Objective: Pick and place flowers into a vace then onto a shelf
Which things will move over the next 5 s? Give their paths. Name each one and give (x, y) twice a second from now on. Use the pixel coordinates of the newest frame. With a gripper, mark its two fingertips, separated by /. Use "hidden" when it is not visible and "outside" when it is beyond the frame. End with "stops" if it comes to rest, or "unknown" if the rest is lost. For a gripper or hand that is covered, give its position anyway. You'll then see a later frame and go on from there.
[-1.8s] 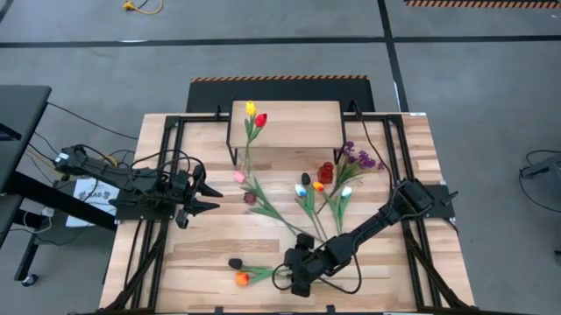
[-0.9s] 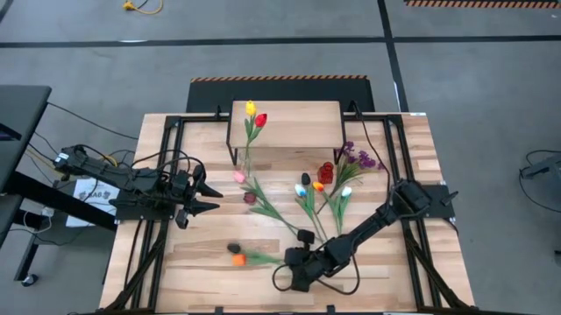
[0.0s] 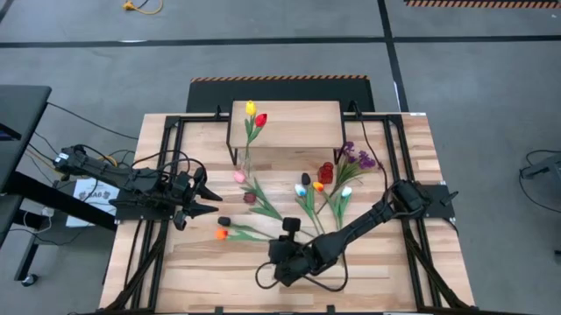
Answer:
orange tulip: (241, 237) (226, 278) (200, 226) (187, 202) (186, 202) (187, 198) (194, 181) (202, 157) (210, 134) (220, 128) (224, 128)
robot's left gripper: (222, 200)/(219, 209) (217, 200)/(212, 209) (218, 201)/(214, 212) (220, 207)/(216, 217) (218, 205)/(214, 215) (215, 204)/(215, 204) (217, 192)/(217, 192) (218, 158)/(218, 158) (226, 141)/(226, 141) (232, 136)/(232, 136) (234, 136)/(234, 137)
robot's right gripper: (270, 241)/(270, 241) (259, 271)/(259, 271) (232, 231)/(232, 231) (219, 208)/(219, 208) (219, 207)/(219, 207) (220, 207)/(220, 207) (234, 214)/(237, 205) (262, 208)/(266, 197) (266, 216)/(269, 206) (268, 225)/(270, 216) (268, 225)/(271, 215)

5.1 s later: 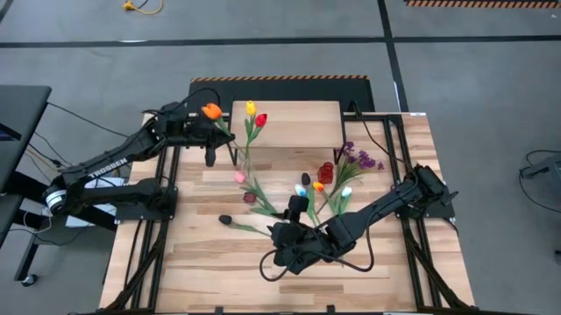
orange tulip: (224, 129) (237, 135) (249, 141) (256, 144) stops
pink tulip: (260, 197) (260, 197) (260, 197) (260, 197) (260, 197) (260, 197) (260, 197) (259, 198) (254, 205) (248, 211) (245, 218)
maroon tulip: (270, 214) (270, 214) (270, 214) (270, 214) (270, 214) (270, 214) (270, 213) (270, 214) (268, 220) (266, 227) (265, 233)
robot's left gripper: (234, 135)/(235, 137) (232, 132)/(234, 140) (213, 122)/(217, 130) (202, 149)/(202, 159) (209, 166)/(209, 175) (209, 173)/(207, 183) stops
robot's right gripper: (268, 225)/(271, 214) (268, 227)/(272, 212) (268, 236)/(272, 221) (253, 230)/(258, 217) (257, 209)/(265, 199) (261, 202)/(270, 194) (263, 200)/(271, 192) (267, 203)/(271, 199) (266, 206)/(267, 206) (255, 221)/(255, 221) (256, 224)/(256, 224)

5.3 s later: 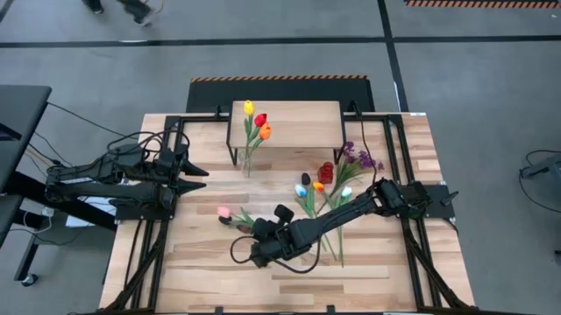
pink tulip: (248, 223) (248, 222) (255, 223) (257, 223) (259, 223) (260, 223) (260, 223) (260, 223) (262, 219) (262, 215) (249, 210)
robot's right gripper: (260, 229)/(260, 229) (259, 225)/(259, 225) (258, 228)/(260, 226) (259, 227)/(260, 225) (255, 228)/(257, 224) (257, 224)/(257, 224) (255, 220)/(255, 220) (257, 219)/(259, 215) (262, 220)/(268, 210) (265, 217)/(265, 216) (253, 208)/(253, 208)

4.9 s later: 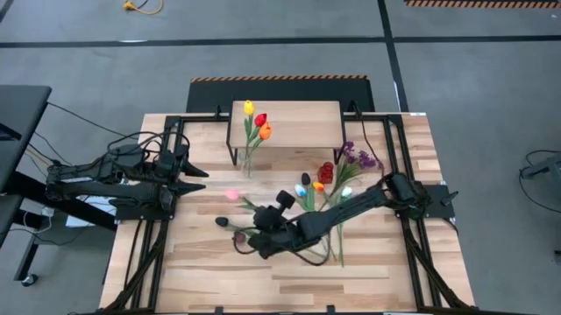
pink tulip: (254, 210) (227, 211) (221, 201) (216, 194) (216, 193) (215, 191) (214, 189) (213, 177) (210, 160) (213, 145) (221, 129)
robot's left gripper: (209, 177)/(206, 187) (209, 185)/(203, 196) (212, 189)/(204, 200) (223, 192)/(216, 202) (221, 189)/(214, 200) (221, 187)/(215, 197) (220, 189)/(220, 189) (217, 179)/(217, 179) (216, 158)/(216, 158) (211, 141)/(211, 141) (223, 126)/(223, 126)
robot's right gripper: (256, 210)/(256, 210) (227, 207)/(227, 207) (220, 199)/(220, 199) (218, 194)/(218, 194) (217, 193)/(217, 192) (217, 189)/(217, 189) (217, 193)/(218, 190) (220, 206)/(225, 189) (228, 215)/(234, 198) (228, 225)/(233, 208) (231, 241)/(234, 223)

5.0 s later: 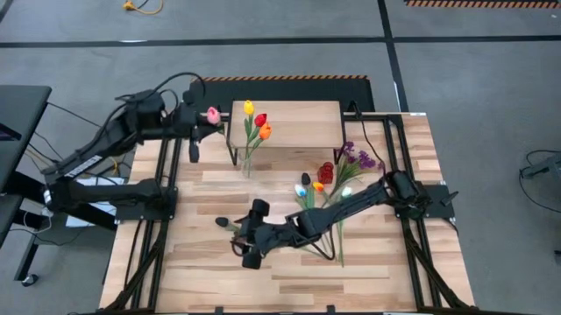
pink tulip: (221, 129) (226, 130) (232, 132) (239, 135) (252, 144) stops
robot's left gripper: (223, 126)/(223, 126) (223, 124)/(223, 124) (232, 125)/(232, 125) (238, 130)/(238, 134) (235, 129)/(236, 140) (222, 123)/(225, 133) (197, 143)/(197, 155) (191, 166)/(187, 177) (195, 170)/(191, 181) stops
robot's right gripper: (231, 241)/(234, 223) (232, 245)/(235, 227) (232, 245)/(235, 227) (232, 245)/(235, 227) (232, 245)/(235, 227) (238, 241)/(242, 223) (251, 241)/(255, 225) (253, 237)/(258, 221) (233, 225)/(238, 210) (232, 222)/(237, 207) (229, 230)/(234, 216)

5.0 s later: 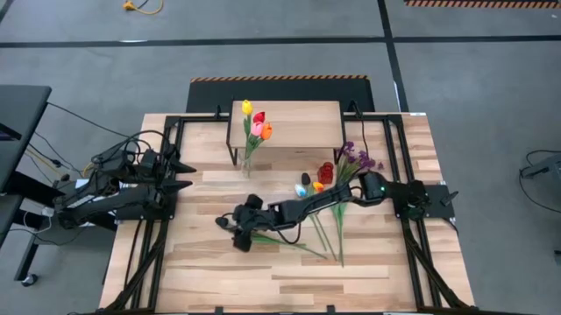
black tulip: (250, 232) (250, 232) (250, 232) (239, 232) (227, 235) (213, 232) (203, 203) (200, 183) (198, 184) (198, 188) (198, 190)
robot's left gripper: (196, 171)/(193, 182) (196, 171)/(193, 182) (196, 171)/(193, 182) (197, 172)/(194, 183) (197, 172)/(193, 183) (194, 168)/(190, 179) (199, 170)/(194, 182) (201, 184)/(197, 192) (205, 181)/(200, 193) (205, 183)/(200, 197) (206, 175)/(201, 190)
robot's right gripper: (229, 230)/(234, 216) (232, 231)/(236, 220) (234, 226)/(234, 225) (222, 230)/(222, 230) (209, 229)/(209, 229) (190, 231)/(190, 230) (182, 199)/(182, 198) (181, 181)/(181, 180) (181, 181)/(181, 180) (181, 188)/(181, 187) (181, 191)/(181, 191)

